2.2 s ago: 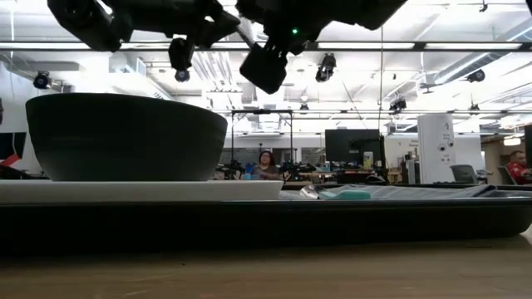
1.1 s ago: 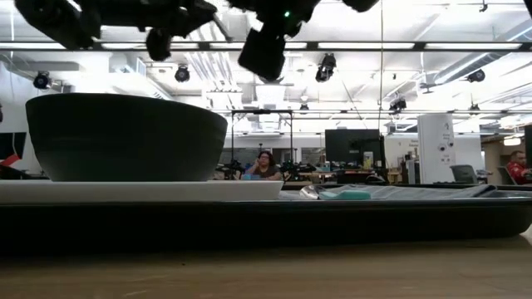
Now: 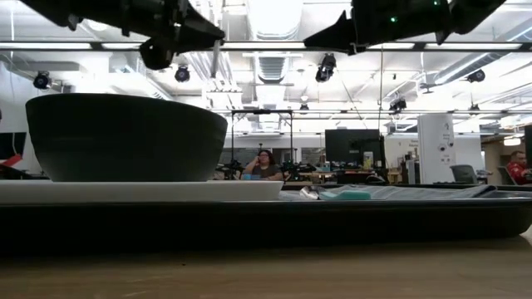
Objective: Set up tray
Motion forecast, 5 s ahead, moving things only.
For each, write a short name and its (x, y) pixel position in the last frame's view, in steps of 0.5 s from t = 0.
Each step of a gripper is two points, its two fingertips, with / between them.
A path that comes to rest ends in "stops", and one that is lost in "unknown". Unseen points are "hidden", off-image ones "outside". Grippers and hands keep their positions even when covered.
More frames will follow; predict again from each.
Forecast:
fork with teal handle: (217, 42) (271, 41) (319, 50) (342, 98) (356, 147) (361, 161) (364, 175) (374, 194) stops
dark green bowl: (126, 138) (126, 138) (126, 138) (126, 138) (127, 138) (114, 138) (95, 140) stops
robot's left gripper: (224, 39)/(224, 39) (274, 44)/(274, 44) (329, 58)/(329, 58) (350, 108)/(350, 108) (359, 154)/(359, 154) (360, 162)/(360, 162) (362, 165)/(366, 163) (365, 164)/(370, 162) (348, 87)/(353, 85) (319, 26)/(323, 25) (267, 27)/(270, 26)
robot's right gripper: (301, 45)/(301, 45) (325, 59)/(325, 59) (352, 44)/(352, 44) (374, 23)/(374, 23) (380, 19)/(380, 19) (379, 29)/(379, 29) (379, 28)/(379, 28) (380, 32)/(380, 32) (383, 38)/(383, 38) (393, 47)/(393, 47) (398, 39)/(397, 40)

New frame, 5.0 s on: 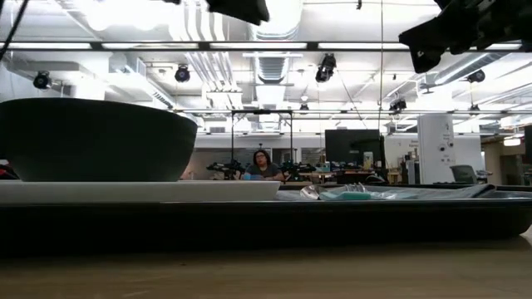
fork with teal handle: (376, 194) (376, 194) (376, 194) (376, 194) (376, 194) (376, 194) (376, 194) (376, 194) (377, 194) (364, 194) (348, 194)
robot's left gripper: (267, 27)/(270, 26) (241, 22)/(242, 20) (212, 14)/(212, 13) (183, 35)/(183, 34) (179, 23)/(179, 22) (181, 12)/(180, 11) (182, 30)/(182, 30) stops
robot's right gripper: (398, 39)/(397, 40) (383, 38)/(383, 39) (350, 66)/(350, 66) (350, 105)/(350, 105) (360, 128)/(360, 128) (368, 167)/(368, 167) (375, 168)/(374, 168) (386, 175)/(386, 175) (383, 179)/(382, 179) (375, 201)/(375, 201) (349, 211)/(349, 211)

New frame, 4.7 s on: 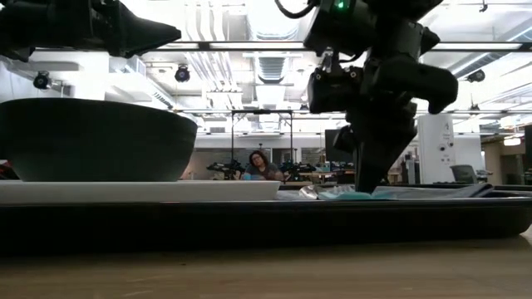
fork with teal handle: (354, 194) (344, 194) (341, 194) (342, 194) (342, 194) (342, 194) (343, 194) stops
spoon with teal handle: (334, 194) (323, 194) (319, 194) stops
robot's right gripper: (362, 197)/(362, 197) (338, 211)/(337, 211) (342, 208)/(342, 208) (344, 205)/(344, 205) (330, 184)/(330, 184) (321, 184)/(321, 184) (315, 189)/(315, 189) (315, 188)/(315, 188) (308, 191)/(308, 190) (311, 186)/(311, 186) (321, 184)/(321, 184)

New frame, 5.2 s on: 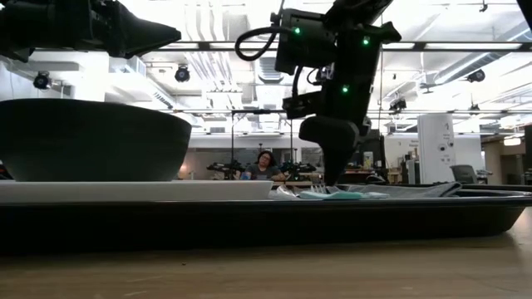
robot's left gripper: (182, 33)/(182, 33) (182, 33)/(182, 33) (182, 34)/(182, 33) (182, 33)/(182, 33) (182, 34)/(182, 33) (182, 34)/(182, 34) (182, 35)/(182, 34) (182, 35)/(182, 34) (182, 35)/(182, 35) (182, 43)/(182, 42) (182, 46)/(182, 46)
robot's right gripper: (330, 185)/(330, 185) (331, 187)/(331, 187) (329, 188)/(329, 188) (327, 188)/(327, 188) (321, 187)/(321, 187) (326, 186)/(326, 186) (328, 191)/(328, 191) (323, 190)/(323, 190) (311, 170)/(311, 170) (280, 150)/(280, 150) (302, 153)/(303, 153)

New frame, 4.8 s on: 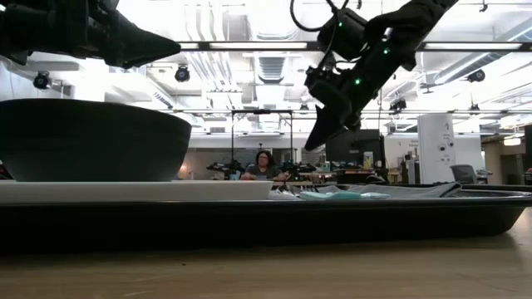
knife with grey handle: hidden hidden hidden hidden hidden hidden (364, 174) (374, 172) (387, 169) (405, 175) (419, 190)
robot's left gripper: (182, 46)/(182, 46) (183, 42)/(182, 43) (186, 20)/(186, 20) (187, 20)/(186, 20) (187, 18)/(186, 18) (187, 18)/(186, 18) (186, 34)/(185, 35) (183, 56)/(182, 57) (182, 61)/(180, 62) stops
robot's right gripper: (306, 151)/(306, 151) (300, 169)/(302, 171) (301, 191)/(307, 189) (308, 198)/(313, 199) (314, 200)/(315, 201) (324, 194)/(325, 194) (351, 177)/(351, 177) (368, 170)/(369, 170) (365, 167)/(367, 167) (386, 191)/(388, 191) (398, 187)/(400, 187)

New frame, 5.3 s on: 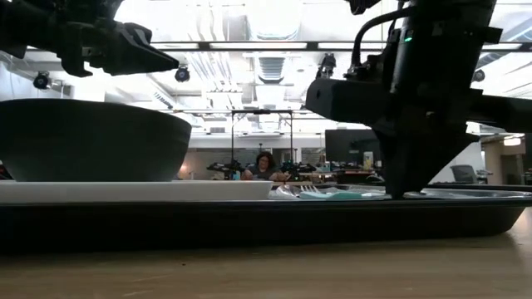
knife with grey handle: (420, 195) (411, 194) (401, 194) stops
robot's right gripper: (397, 199)/(399, 199) (386, 196)/(389, 196) (377, 197)/(380, 197) (371, 198)/(387, 197) (324, 145)/(338, 146) (247, 55)/(252, 55) (232, 21)/(234, 20) (240, 73)/(240, 70) (296, 58)/(296, 58) outside outside

